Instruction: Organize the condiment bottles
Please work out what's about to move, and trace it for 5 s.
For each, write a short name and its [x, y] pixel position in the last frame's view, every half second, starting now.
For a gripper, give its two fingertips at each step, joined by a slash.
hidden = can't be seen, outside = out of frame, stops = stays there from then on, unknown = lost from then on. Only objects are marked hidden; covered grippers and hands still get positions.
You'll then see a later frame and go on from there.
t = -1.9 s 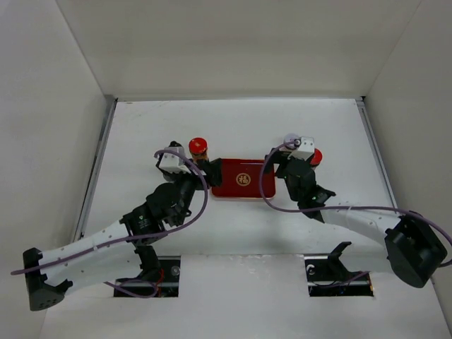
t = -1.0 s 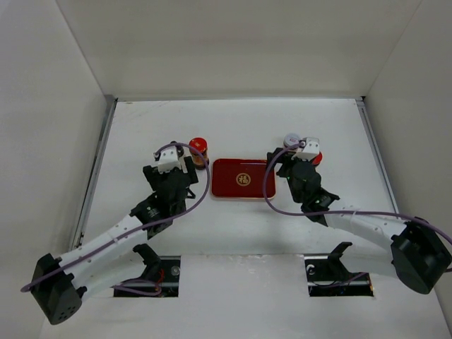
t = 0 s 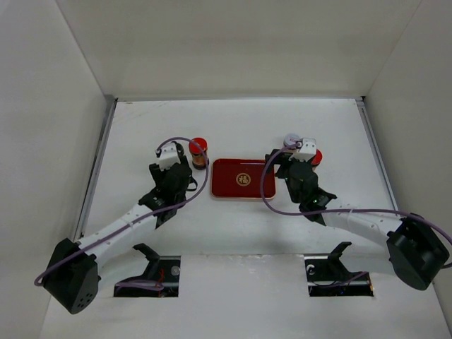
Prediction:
robot's left gripper: [165, 172]/[182, 168] [195, 168]/[213, 168] [215, 152]/[232, 153] [217, 150]/[235, 151] [197, 139]/[222, 136] [164, 149]/[186, 143] [166, 155]/[183, 151] [154, 157]/[169, 152] [216, 175]/[232, 178] [245, 159]/[259, 162] [241, 156]/[255, 158]
robot's right gripper: [267, 154]/[290, 156] [267, 154]/[291, 156] [269, 154]/[293, 156] [279, 148]/[302, 153] [282, 150]/[304, 156] [281, 152]/[303, 157] [280, 153]/[303, 158] [279, 153]/[302, 158] [291, 150]/[307, 155] [301, 150]/[309, 153] [305, 149]/[313, 153]

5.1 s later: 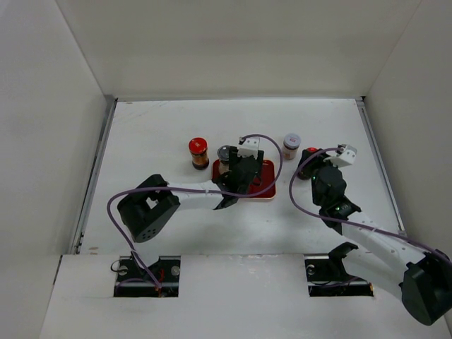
white-lidded jar: [290, 146] [290, 146] [290, 146] [290, 146] [290, 146] [290, 146] [289, 141] [270, 161] [263, 166] stops
robot's left gripper: [241, 155]/[256, 157] [238, 155]/[257, 157] [241, 149]/[265, 152] [233, 157]/[238, 157] [196, 170]/[208, 169] [195, 173]/[211, 171] [195, 172]/[212, 170] [192, 173]/[209, 170] [187, 172]/[206, 168] [185, 148]/[209, 141] [183, 147]/[207, 142]
robot's right gripper: [305, 149]/[313, 153] [305, 150]/[315, 155] [308, 151]/[313, 153] [300, 150]/[303, 151] [283, 124]/[306, 128] [281, 143]/[303, 143] [284, 140]/[300, 140] [260, 158]/[276, 154] [254, 162]/[277, 158] [268, 169]/[287, 169] [262, 173]/[285, 173]

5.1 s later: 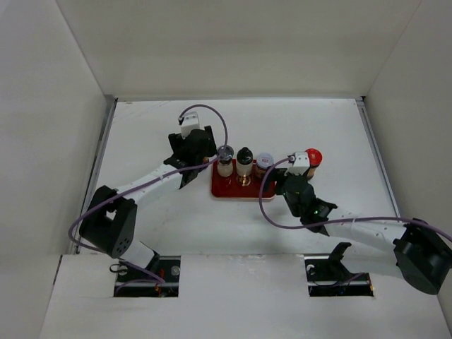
red-lidded sauce jar: [199, 153] hidden hidden hidden [231, 173] stops
red-lidded sauce jar: [309, 165] [309, 165] [309, 165] [309, 165] [309, 165] [309, 165] [309, 165] [310, 165] [311, 166] [305, 168] [299, 169]
robot's left gripper: [184, 147]/[207, 143] [188, 147]/[205, 144] [184, 160]/[203, 159] [219, 168]/[237, 172] [226, 166]/[243, 169] [217, 161]/[242, 164] [189, 167]/[214, 165] [179, 172]/[203, 166] stops
robot's right gripper: [262, 173]/[285, 173] [267, 166]/[290, 167] [269, 166]/[292, 167] [279, 166]/[288, 166] [276, 164]/[298, 167] [293, 156]/[300, 157] [309, 144]/[333, 154] [299, 145]/[322, 153] [304, 154]/[327, 163] [307, 159]/[324, 166] [284, 165]/[303, 167]

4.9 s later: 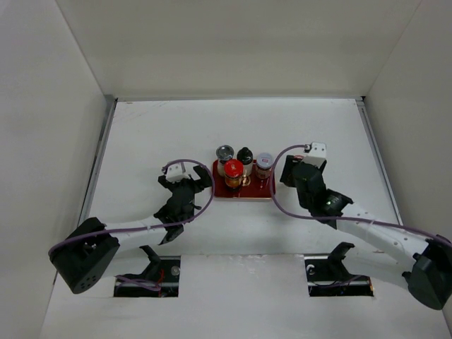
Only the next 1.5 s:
red-lidded sauce jar: [299, 169] hidden [255, 176] [254, 176]
robot's right gripper: [286, 165]/[306, 167] [253, 172]/[271, 169] [242, 174]/[265, 171] [274, 149]/[298, 154]

